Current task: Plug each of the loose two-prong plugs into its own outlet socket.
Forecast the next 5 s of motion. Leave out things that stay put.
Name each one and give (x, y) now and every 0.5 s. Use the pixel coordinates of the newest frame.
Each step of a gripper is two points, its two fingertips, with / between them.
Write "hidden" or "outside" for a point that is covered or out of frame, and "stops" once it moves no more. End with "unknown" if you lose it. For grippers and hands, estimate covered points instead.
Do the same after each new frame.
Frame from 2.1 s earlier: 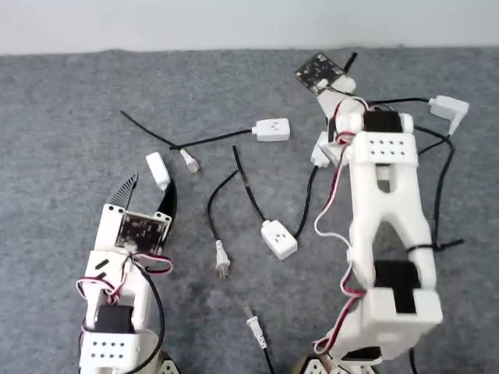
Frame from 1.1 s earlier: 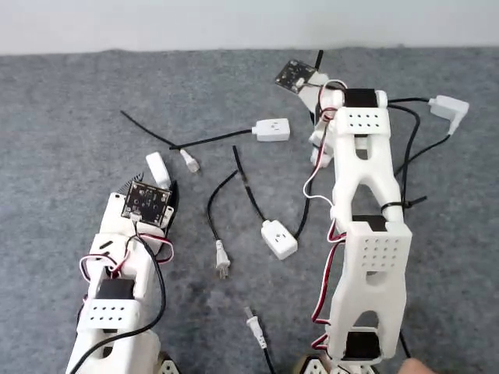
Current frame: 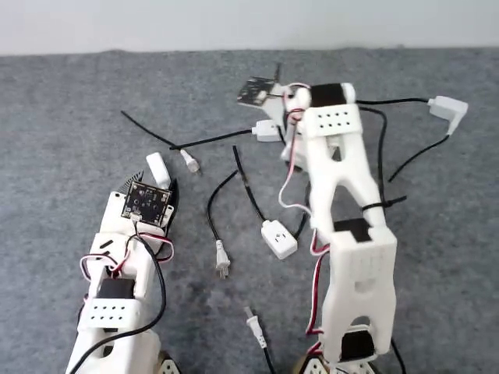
right gripper: (296, 153)/(300, 143) (282, 172)/(285, 161) (279, 233)/(279, 221) (281, 254)/(281, 242) (282, 275)/(282, 263) (274, 253)/(273, 242) (277, 245)/(274, 234) (272, 241)/(269, 231) (277, 238)/(273, 229) (282, 236)/(278, 226) (283, 234)/(279, 225)

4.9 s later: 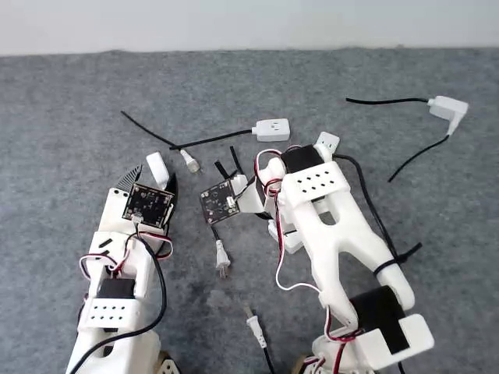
right gripper: (283, 234)/(279, 224) (284, 236)/(280, 227) (284, 238)/(280, 228) (284, 238)/(280, 228) (284, 238)/(279, 229) (287, 239)/(281, 230) (289, 240)/(284, 231) (291, 240)/(286, 232) (290, 238)/(287, 229) stops

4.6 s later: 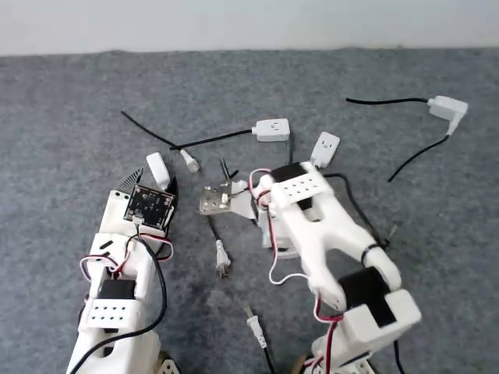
white two-prong plug with black cord: hidden hidden hidden (285, 231) (285, 231) hidden hidden (286, 230) (303, 224) (320, 218) (340, 210)
white outlet socket with black cord: (288, 238) (293, 237) (298, 236) (301, 236) (301, 236) (300, 235) (301, 233) (306, 232) (323, 226) (341, 220) (361, 211)
right gripper: (288, 236)/(287, 226) (287, 236)/(288, 226) (286, 235)/(289, 226) (283, 234)/(292, 227) (281, 232)/(301, 229) (282, 233)/(309, 230) (284, 233)/(310, 230) (291, 232)/(315, 229) (310, 225)/(332, 223) (328, 219)/(350, 218) (342, 212)/(365, 212)

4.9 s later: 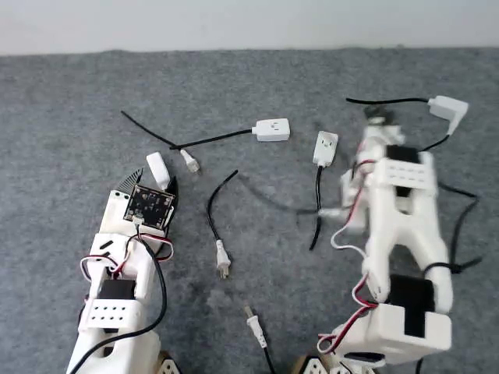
white two-prong plug with black cord: (334, 213) (363, 194) (393, 175) (423, 155) stops
white outlet socket with black cord: (355, 215) (384, 196) (412, 176) (441, 157) stops
left gripper: (143, 168)/(175, 176) (143, 168)/(175, 176) (143, 168)/(175, 176) (143, 168)/(175, 176) (143, 168)/(175, 176) (131, 168)/(166, 175) (116, 169)/(154, 174) (101, 170)/(142, 172) (111, 175)/(150, 178) (108, 185)/(142, 183) (103, 182)/(137, 180)
right gripper: (342, 213)/(364, 213) (341, 206)/(370, 204) (339, 199)/(376, 194) (338, 192)/(382, 184) (339, 172)/(379, 166) (336, 184)/(374, 179) (333, 205)/(369, 200) (330, 226)/(364, 222) (329, 231)/(363, 226) (329, 231)/(363, 227) (308, 231)/(343, 223)

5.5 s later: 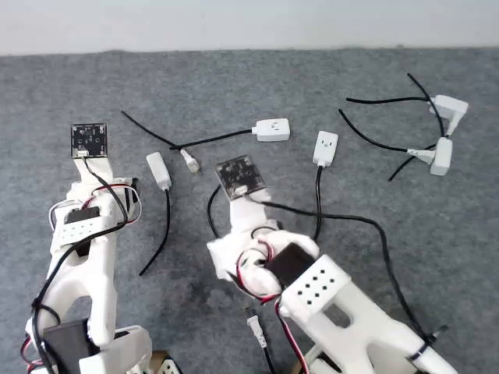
white two-prong plug with black cord: hidden hidden hidden hidden hidden hidden hidden (235, 277) hidden hidden (206, 139)
left gripper: (103, 182)/(136, 178) (103, 182)/(136, 178) (103, 182)/(136, 178) (103, 182)/(136, 178) (103, 182)/(136, 178) (103, 182)/(136, 178) (103, 182)/(136, 178) (103, 182)/(136, 178) (109, 172)/(144, 172) (116, 161)/(154, 163) (151, 169)/(192, 183)
right gripper: (225, 246)/(258, 234) (216, 253)/(248, 242) (214, 260)/(239, 251) (214, 258)/(237, 250) (217, 256)/(232, 250) (217, 254)/(228, 250) (220, 259)/(230, 255) (225, 267)/(235, 263) (222, 225)/(232, 220) (216, 171)/(227, 165) (199, 135)/(210, 129)

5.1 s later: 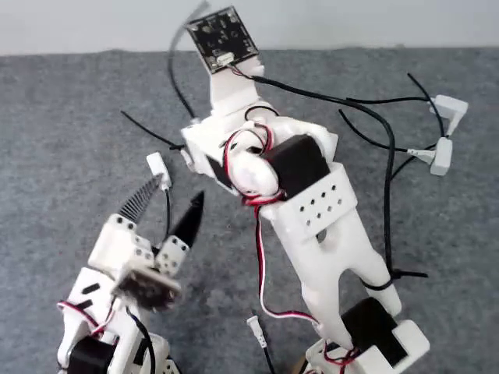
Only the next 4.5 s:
white two-prong plug with black cord: (206, 139) (185, 150) (196, 153) (203, 158) (186, 182) (185, 209) (211, 230) (261, 210) hidden (242, 227)
left gripper: (162, 174)/(203, 190) (185, 185)/(225, 211) (189, 183)/(226, 212) (188, 198)/(227, 228) (182, 214)/(222, 249) (173, 218)/(216, 260) (171, 214)/(212, 249) (166, 188)/(205, 208) (140, 177)/(178, 184) (133, 175)/(172, 180)
right gripper: (194, 131)/(205, 124) (172, 141)/(181, 133) (175, 145)/(189, 136) (182, 150)/(194, 140) (159, 177)/(170, 164) (151, 205)/(162, 189) (175, 221)/(185, 208) (227, 197)/(239, 187) (250, 217)/(260, 210) (241, 223)/(250, 217)

